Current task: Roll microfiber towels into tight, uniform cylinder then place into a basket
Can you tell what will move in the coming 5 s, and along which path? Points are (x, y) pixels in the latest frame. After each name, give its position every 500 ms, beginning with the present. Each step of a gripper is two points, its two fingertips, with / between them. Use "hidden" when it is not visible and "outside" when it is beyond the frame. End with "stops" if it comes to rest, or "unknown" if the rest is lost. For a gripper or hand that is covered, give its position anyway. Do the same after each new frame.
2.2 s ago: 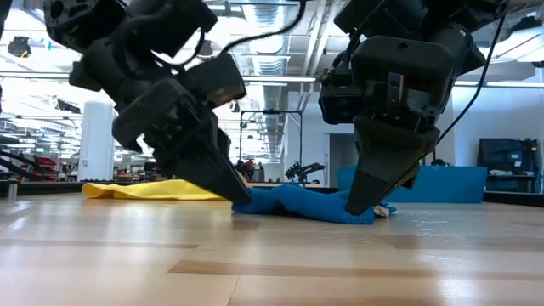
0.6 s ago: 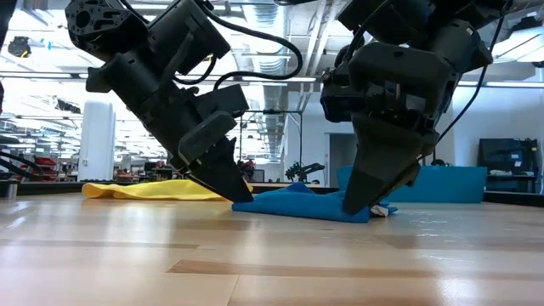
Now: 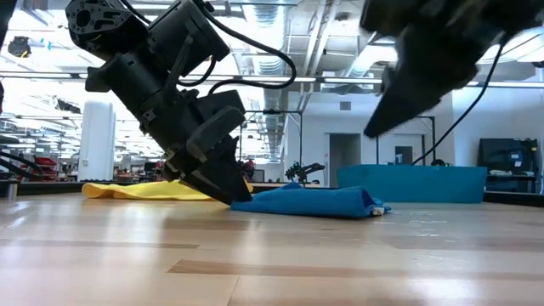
robot's right gripper: (372, 127)/(367, 134) (341, 138)/(330, 135) (340, 154)/(321, 147) (333, 221)/(317, 204) (328, 213)/(321, 202) (335, 219)/(329, 209) (343, 206)/(338, 198) (340, 209)/(338, 202) (350, 188)/(346, 182) (346, 192)/(338, 181) (340, 193)/(333, 184)

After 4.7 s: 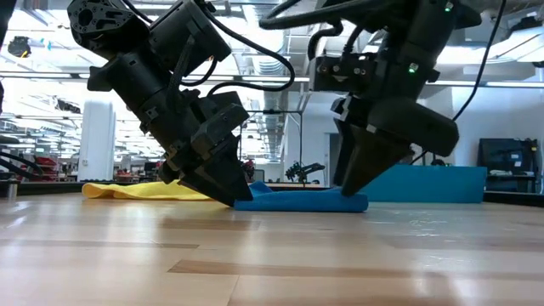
robot's left gripper: (226, 212)/(238, 211) (226, 212)/(238, 211) (226, 212)/(238, 211) (227, 211)/(236, 212) (230, 181)/(233, 188) (233, 158)/(228, 173) (252, 164)/(242, 183) (265, 185)/(261, 205) (262, 208)/(258, 218) (266, 218)/(265, 219) (251, 224)/(251, 224)
robot's right gripper: (345, 195)/(336, 183) (337, 192)/(331, 184) (342, 206)/(337, 197) (341, 207)/(339, 203) (340, 209)/(340, 209) (343, 203)/(343, 204) (335, 187)/(335, 187) (338, 187)/(339, 189) (338, 187)/(339, 189) (355, 191)/(355, 194) (371, 193)/(371, 210)

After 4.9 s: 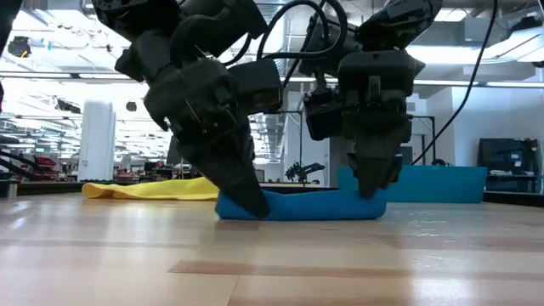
blue microfiber towel: (302, 204) (300, 206) (298, 206) (296, 205) (293, 205) stops
robot's left gripper: (254, 223)/(254, 223) (250, 224)/(250, 224) (252, 218)/(251, 218) (253, 216)/(252, 216) (251, 216)/(251, 216) (254, 211)/(254, 211) (247, 207)/(245, 207) (233, 204)/(223, 203) (229, 165)/(208, 172) (236, 196)/(218, 208) (246, 190)/(235, 204)
robot's right gripper: (368, 193)/(368, 209) (382, 144)/(376, 160) (387, 109)/(367, 111) (358, 212)/(344, 195) (343, 214)/(335, 201) (349, 230)/(341, 220) (346, 232)/(340, 224) stops

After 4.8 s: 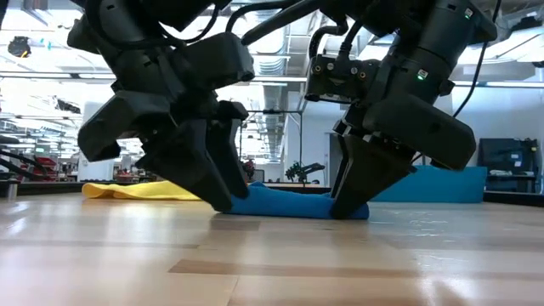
blue microfiber towel: (289, 203) (292, 203) (294, 203) (297, 203) (293, 206) (279, 197) (286, 207) (303, 206) (316, 206) stops
robot's left gripper: (246, 194)/(231, 206) (240, 209)/(229, 221) (241, 207)/(235, 219) (233, 219)/(232, 219) (185, 228)/(184, 227) (150, 209)/(148, 205) (176, 222)/(175, 219) (161, 228)/(147, 212) (226, 133)/(206, 129) (257, 158)/(240, 155) (258, 211)/(240, 213)
robot's right gripper: (345, 232)/(341, 225) (346, 232)/(341, 225) (348, 234)/(343, 227) (350, 231)/(349, 230) (389, 215)/(386, 217) (382, 195)/(382, 197) (380, 220)/(381, 222) (396, 225)/(397, 227) (391, 227)/(392, 229) (386, 226)/(386, 227) (384, 225)/(385, 227)

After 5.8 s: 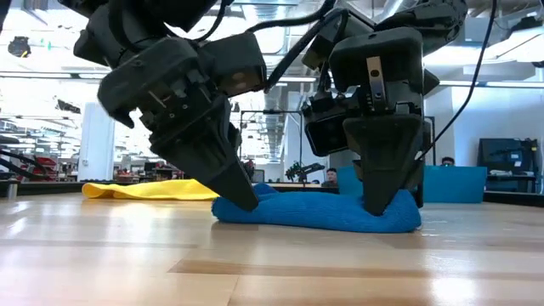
blue microfiber towel: (316, 210) (313, 205) (311, 203) (311, 202) (311, 202) (307, 204) (301, 204) (293, 200) (289, 200) (299, 201) (303, 201)
robot's left gripper: (244, 221)/(240, 223) (237, 228)/(237, 227) (244, 225)/(249, 222) (242, 226)/(248, 222) (241, 227)/(246, 224) (241, 227)/(245, 224) (242, 199)/(241, 202) (235, 147)/(224, 161) (244, 174)/(232, 189) (243, 202)/(234, 212) (210, 213)/(208, 211)
robot's right gripper: (379, 222)/(381, 231) (404, 192)/(404, 210) (395, 100)/(382, 107) (378, 175)/(354, 164) (364, 210)/(336, 180) (372, 225)/(353, 205) (358, 227)/(356, 224) (346, 225)/(347, 226) (343, 219)/(344, 221) (351, 218)/(352, 221) (378, 210)/(378, 215)

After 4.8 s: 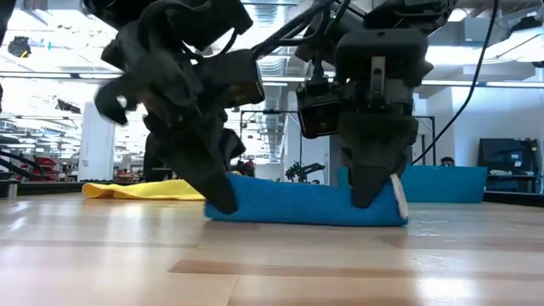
blue microfiber towel: (305, 201) (323, 202) (335, 202) (334, 202) (334, 202) (339, 207) (339, 205) (333, 201) (332, 201) (330, 203) (327, 207)
robot's left gripper: (224, 216)/(222, 215) (194, 222)/(190, 217) (199, 189)/(191, 188) (257, 145)/(257, 145) (276, 179)/(276, 179) (268, 211)/(268, 211) (256, 221)/(256, 221) stops
robot's right gripper: (372, 213)/(372, 217) (398, 215)/(400, 219) (392, 214)/(394, 219) (391, 215)/(393, 220) (390, 215)/(392, 220) (392, 215)/(394, 220) (392, 203)/(395, 223) (420, 148)/(407, 160) (379, 154)/(365, 151) (386, 184)/(385, 183) (403, 235)/(403, 234)

